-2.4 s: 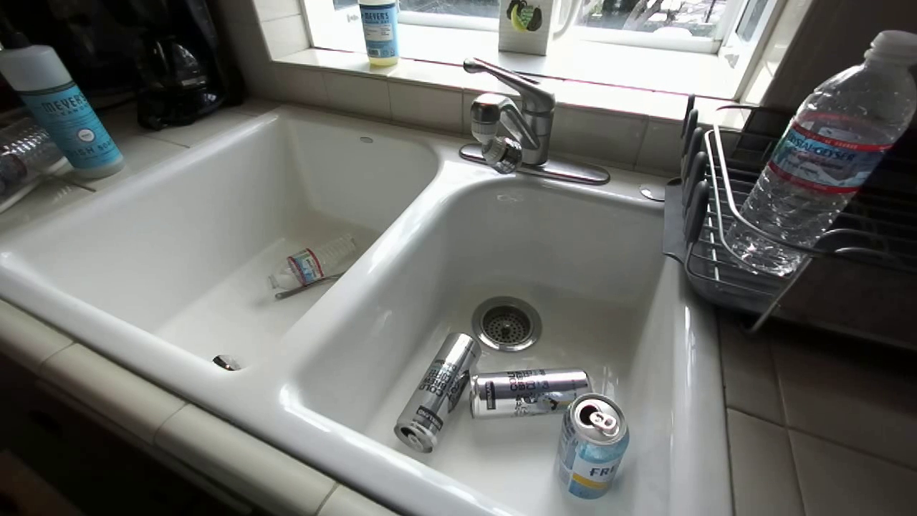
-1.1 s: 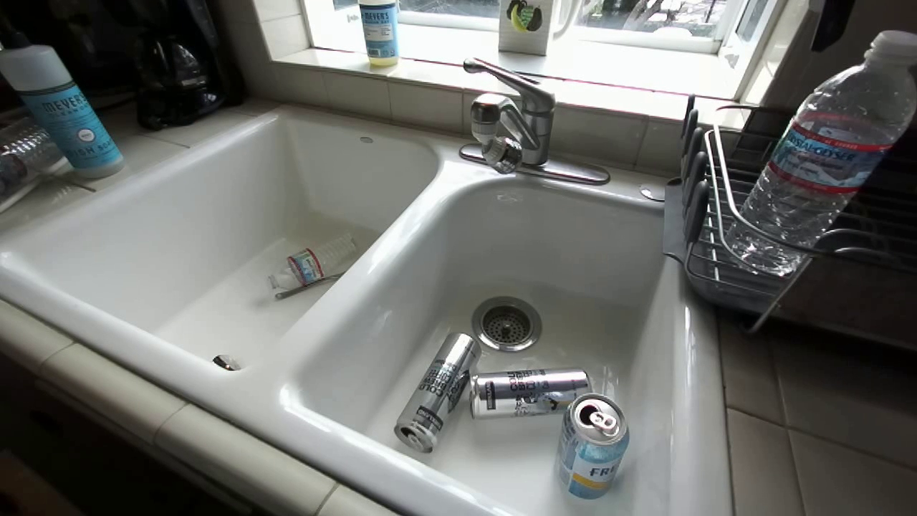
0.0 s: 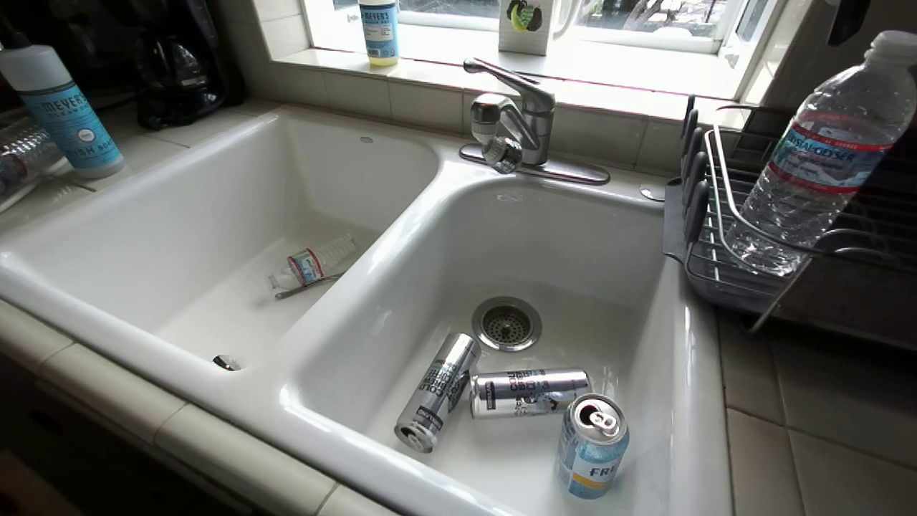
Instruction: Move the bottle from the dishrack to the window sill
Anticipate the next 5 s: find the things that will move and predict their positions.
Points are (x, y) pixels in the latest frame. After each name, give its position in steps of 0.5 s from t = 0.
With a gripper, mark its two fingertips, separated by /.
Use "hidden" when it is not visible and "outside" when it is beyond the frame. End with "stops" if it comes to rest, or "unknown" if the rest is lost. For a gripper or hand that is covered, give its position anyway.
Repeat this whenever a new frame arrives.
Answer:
large clear plastic water bottle: (821, 162) (821, 162) (821, 162) (821, 162) (828, 130) (838, 90) (834, 7) hidden hidden (612, 3) (613, 8)
black robot gripper: (838, 43)/(916, 54) (846, 47)/(916, 58) (857, 48)/(916, 60) (855, 53)/(916, 62) outside outside outside outside outside outside outside

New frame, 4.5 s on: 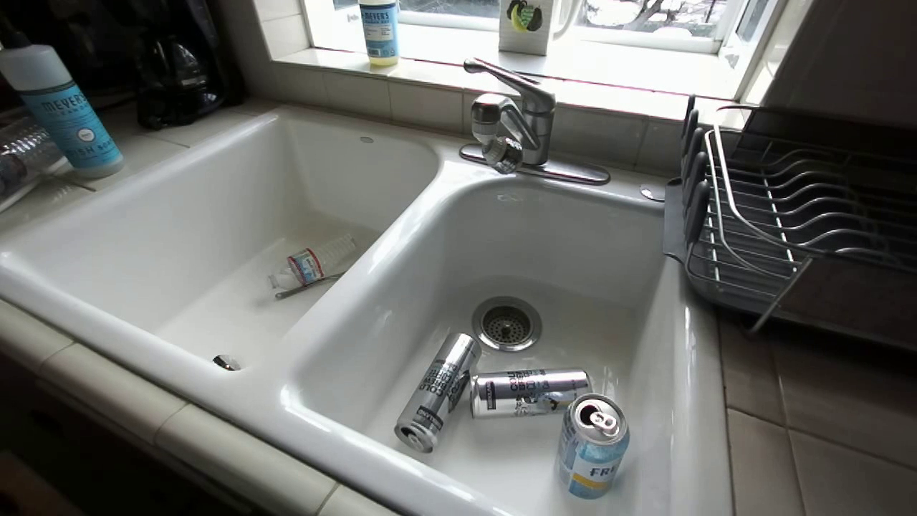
large clear plastic water bottle: (612, 3) (613, 8) (614, 13) (615, 18) (615, 22) (614, 25) stops

